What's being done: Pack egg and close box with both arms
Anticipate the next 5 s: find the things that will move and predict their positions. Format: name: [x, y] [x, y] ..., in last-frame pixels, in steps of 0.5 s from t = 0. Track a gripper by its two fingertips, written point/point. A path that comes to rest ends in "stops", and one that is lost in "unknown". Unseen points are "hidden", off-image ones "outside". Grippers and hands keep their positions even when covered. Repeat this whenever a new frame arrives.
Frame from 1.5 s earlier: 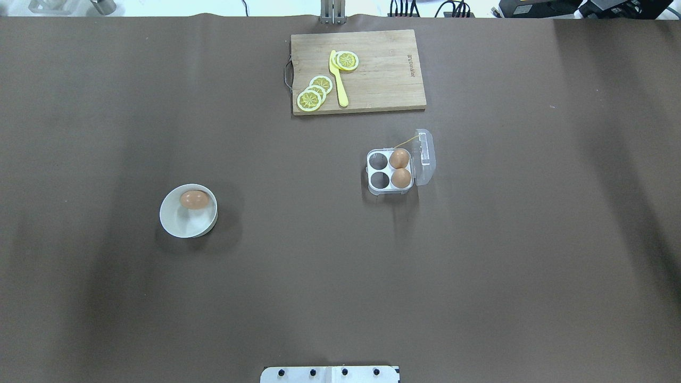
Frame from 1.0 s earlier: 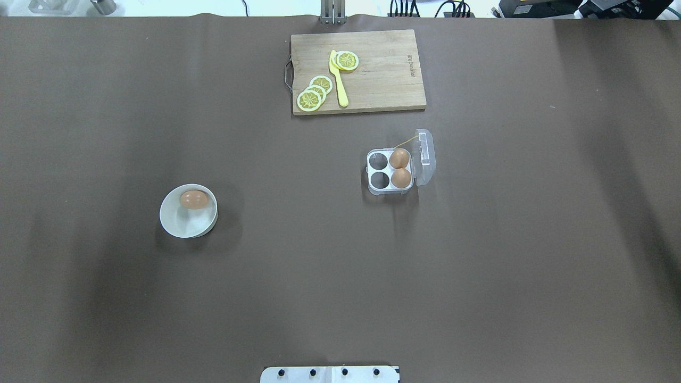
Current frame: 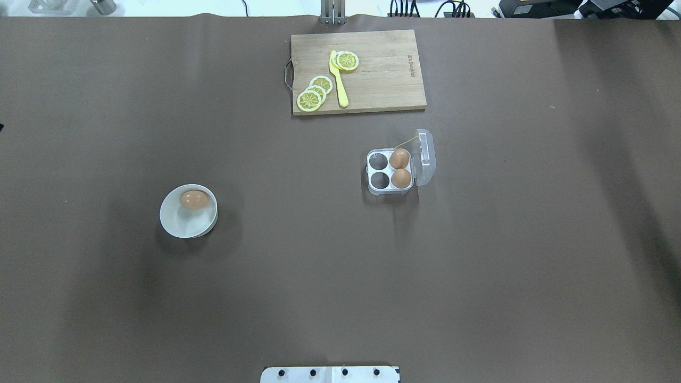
robot's left gripper: outside [33, 134]/[61, 154] [97, 147]/[126, 166] [140, 169]/[171, 186] [160, 186]/[188, 201] [171, 199]/[197, 214] [178, 206]/[204, 219] [179, 208]/[203, 220] [181, 208]/[203, 219] [179, 203]/[202, 214] [178, 195]/[202, 204]

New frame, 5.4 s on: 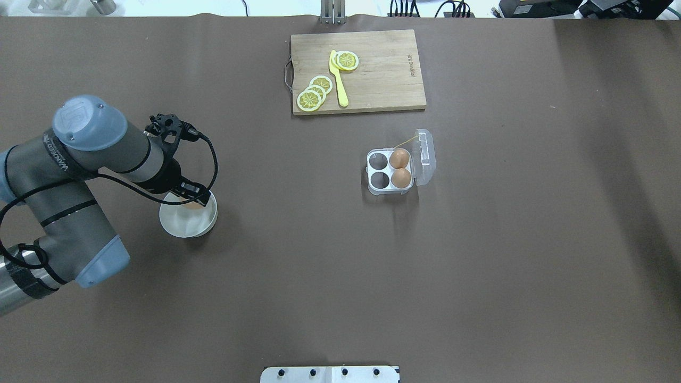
robot's left gripper: [183, 192]/[206, 201] [183, 192]/[206, 202] [182, 195]/[205, 203] [185, 195]/[206, 203] [188, 193]/[205, 201] [185, 192]/[207, 203] [191, 189]/[215, 201] [195, 187]/[219, 199] stops

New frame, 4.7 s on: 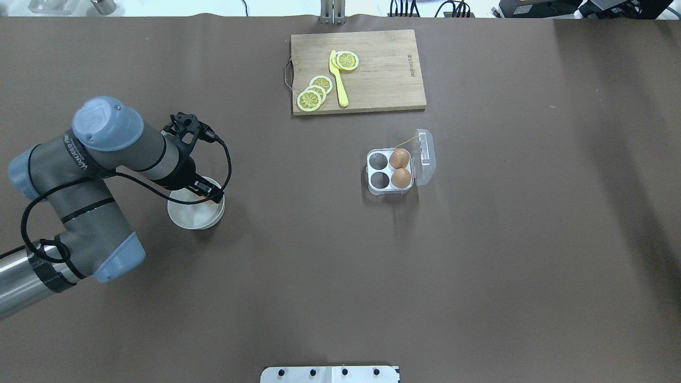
brown egg: [204, 193] [205, 194] [206, 195] [207, 196] [207, 196] [202, 194] [205, 179] [240, 150] [283, 121] [317, 111] [346, 110]
robot's left gripper: [198, 186]/[220, 198] [199, 190]/[219, 201] [200, 192]/[221, 204] [203, 195]/[223, 207] [202, 199]/[220, 210] [198, 200]/[215, 212] [195, 181]/[212, 193] [231, 150]/[251, 158] [272, 122]/[294, 125] [322, 112]/[344, 114] [337, 116]/[360, 118]

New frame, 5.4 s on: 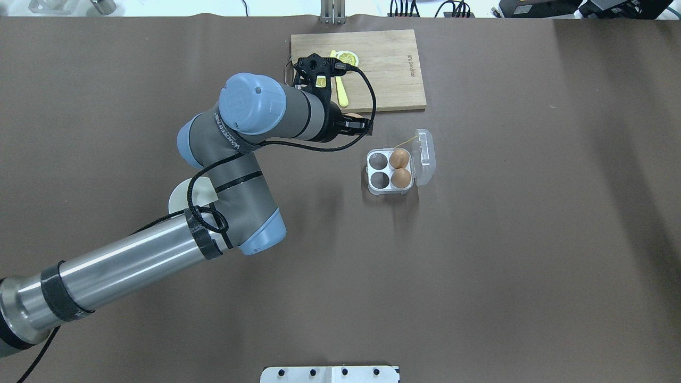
brown egg: [355, 122] [362, 133] [372, 142] [377, 149] [378, 153] [380, 156] stops
robot's left gripper: [346, 127]/[368, 130] [353, 138]/[376, 141] [366, 147]/[388, 151] [369, 153]/[391, 157] [370, 155]/[390, 159] [364, 154]/[393, 159] [359, 152]/[391, 158] [331, 140]/[363, 146] [237, 96]/[266, 99] [133, 62]/[158, 70] [59, 59]/[83, 73]
robot's right gripper: outside outside outside outside [665, 118]/outside [654, 119]/outside [638, 122]/[674, 107] [620, 123]/[653, 104] [573, 124]/[603, 100] [523, 137]/[543, 115] [494, 144]/[507, 128]

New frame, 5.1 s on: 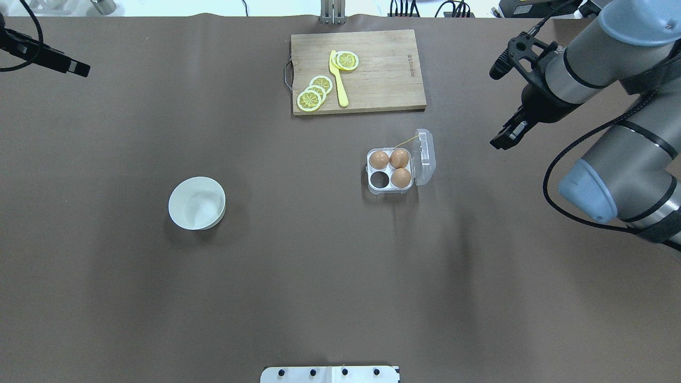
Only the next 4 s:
robot's left gripper: [52, 60]/[76, 74] [42, 65]/[65, 79] [40, 68]/[64, 82] [38, 71]/[62, 85] [37, 73]/[61, 87] [6, 81]/[30, 96] outside outside outside
robot's right gripper: [487, 144]/[499, 130] [472, 150]/[480, 139] [450, 158]/[457, 147] [428, 160]/[435, 149] [411, 168]/[418, 155] [420, 155]/[438, 128] [497, 112]/[525, 84] [589, 83]/[625, 61] [661, 82]/outside

